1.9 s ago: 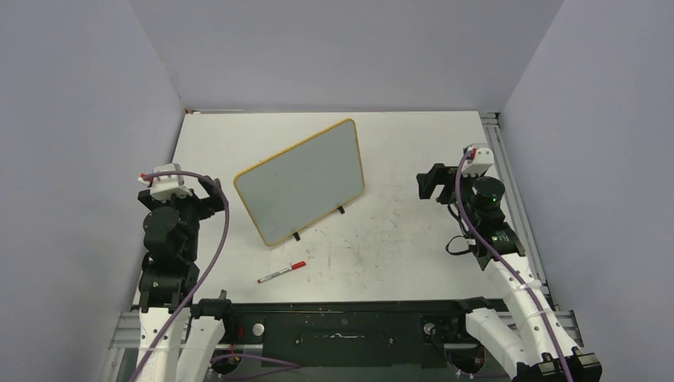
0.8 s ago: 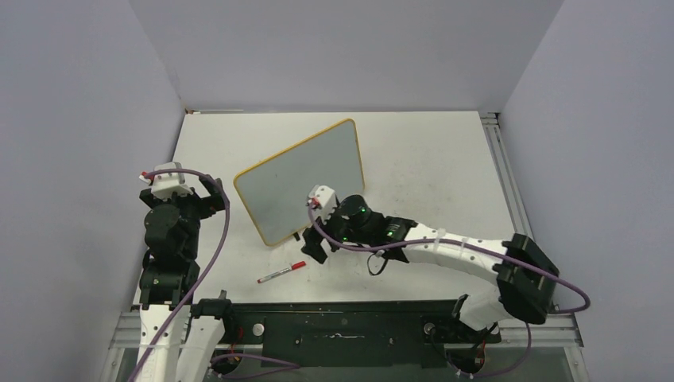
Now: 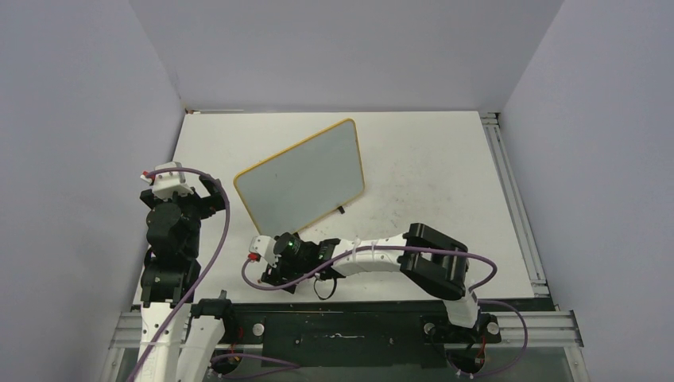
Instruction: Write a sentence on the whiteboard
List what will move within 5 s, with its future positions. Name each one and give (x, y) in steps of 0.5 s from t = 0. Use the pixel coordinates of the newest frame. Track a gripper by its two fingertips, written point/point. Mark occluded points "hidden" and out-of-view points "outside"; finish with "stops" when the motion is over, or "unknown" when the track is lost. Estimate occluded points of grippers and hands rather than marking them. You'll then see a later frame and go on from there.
white marker pen: (279, 273) (279, 273) hidden hidden hidden (334, 263) (353, 237) (361, 210) (358, 195) stops
red marker cap: hidden hidden (325, 284) hidden hidden (342, 277) (357, 253) (364, 231) (357, 218) stops
robot's left gripper: (180, 189)/(217, 179) (180, 189)/(217, 179) (179, 189)/(217, 179) (179, 189)/(217, 179) (179, 189)/(217, 180) (191, 184)/(228, 179) (228, 167)/(265, 175) (308, 193)/(335, 209) (342, 211)/(359, 220) (353, 214)/(363, 218) (361, 218)/(363, 219)
robot's right gripper: (279, 283)/(285, 260) (281, 277)/(283, 268) (311, 270)/(314, 266) (326, 268)/(337, 259) (320, 264)/(327, 258) (324, 260)/(327, 257) (341, 228)/(345, 226) (359, 197)/(363, 196) (356, 187)/(360, 187) stops

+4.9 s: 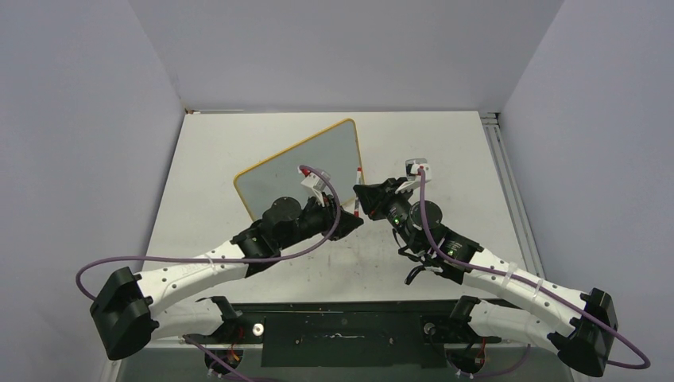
white marker pen: (357, 192) (341, 195) (339, 218) (346, 247) (346, 250) (347, 251) (347, 252) (351, 249) (355, 242) (356, 239) (358, 235)
red marker cap: (356, 215) (334, 219) (325, 237) (327, 258) (327, 262) (327, 263) hidden hidden hidden hidden hidden
robot's left gripper: (360, 218)/(363, 219) (340, 214)/(342, 215) (324, 244)/(325, 247) (327, 259)/(328, 262) (328, 263)/(329, 267) (328, 264)/(329, 268) (328, 265)/(329, 269) (333, 257)/(334, 261) (342, 247)/(343, 251) (343, 244)/(344, 248) (342, 240)/(343, 244)
robot's right gripper: (356, 186)/(360, 186) (352, 192)/(381, 189) (352, 197)/(376, 186) (344, 245)/(354, 238) (341, 254)/(347, 249) (342, 258)/(346, 254) (344, 258)/(346, 257) (352, 250)/(354, 248) (361, 241)/(363, 239) (362, 238)/(364, 236) (363, 234)/(365, 232)

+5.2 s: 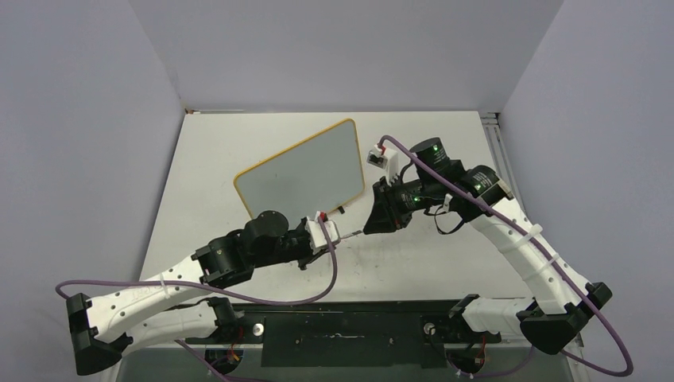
white marker pen: (359, 232) (372, 223) (377, 210) (387, 201) (398, 193) (400, 191) (402, 183) (389, 185) (359, 196) (304, 205) (286, 198)
red marker cap: hidden hidden (326, 250) hidden hidden hidden (324, 268) stops
robot's left gripper: (334, 242)/(335, 245) (308, 255)/(310, 258) (324, 253)/(326, 255) (325, 261)/(328, 262) (322, 265)/(327, 269) (319, 248)/(339, 261) (296, 184)/(320, 199) (238, 147)/(266, 156) (224, 169)/(248, 171) (232, 181)/(248, 183) (233, 180)/(246, 183)
robot's right gripper: (365, 230)/(367, 228) (375, 221)/(378, 218) (380, 210)/(383, 208) (388, 201)/(392, 199) (397, 195)/(401, 193) (401, 193)/(405, 191) (406, 186)/(410, 184) (400, 186)/(404, 184) (362, 200)/(365, 197) (304, 209)/(307, 206) (288, 202)/(290, 199)

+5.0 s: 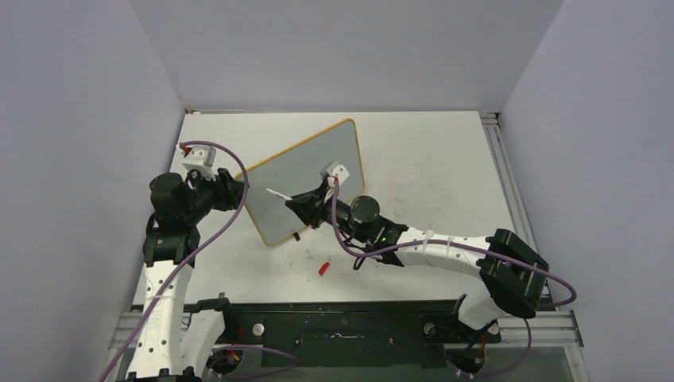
white marker pen: (284, 197) (278, 192) (274, 194) (273, 193) (271, 193) (271, 194) (270, 196) (272, 199) (274, 201) (278, 207) (279, 214)
robot's right gripper: (287, 201)/(290, 198) (280, 196)/(283, 193) (275, 197)/(278, 194) (275, 196)/(278, 193) (274, 195)/(277, 192) (273, 197)/(276, 194) (272, 199)/(275, 196) (275, 203)/(279, 200) (282, 207)/(285, 204) (281, 211)/(284, 208) (279, 216)/(282, 213)

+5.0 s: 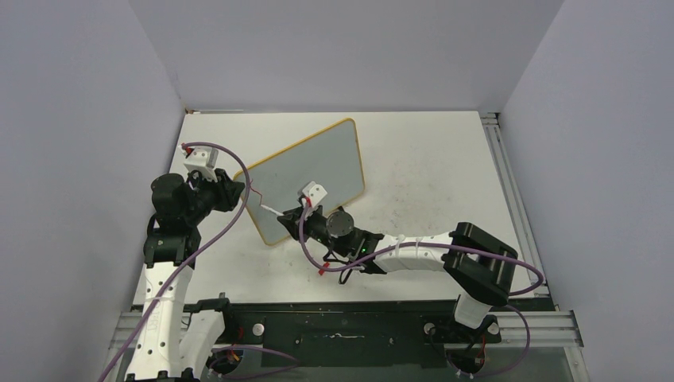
white marker pen: (279, 214) (276, 216) (278, 204) (281, 202) (282, 204) (281, 203) (286, 199) (287, 194) (280, 192) (280, 194) (284, 204)
robot's right gripper: (279, 217)/(282, 213) (276, 218)/(279, 215) (280, 206)/(284, 203) (283, 207)/(286, 203) (283, 206)/(286, 203) (284, 204)/(287, 201) (288, 202)/(291, 199) (288, 196)/(292, 193) (281, 195)/(285, 192) (282, 197)/(286, 194) (285, 207)/(289, 204)

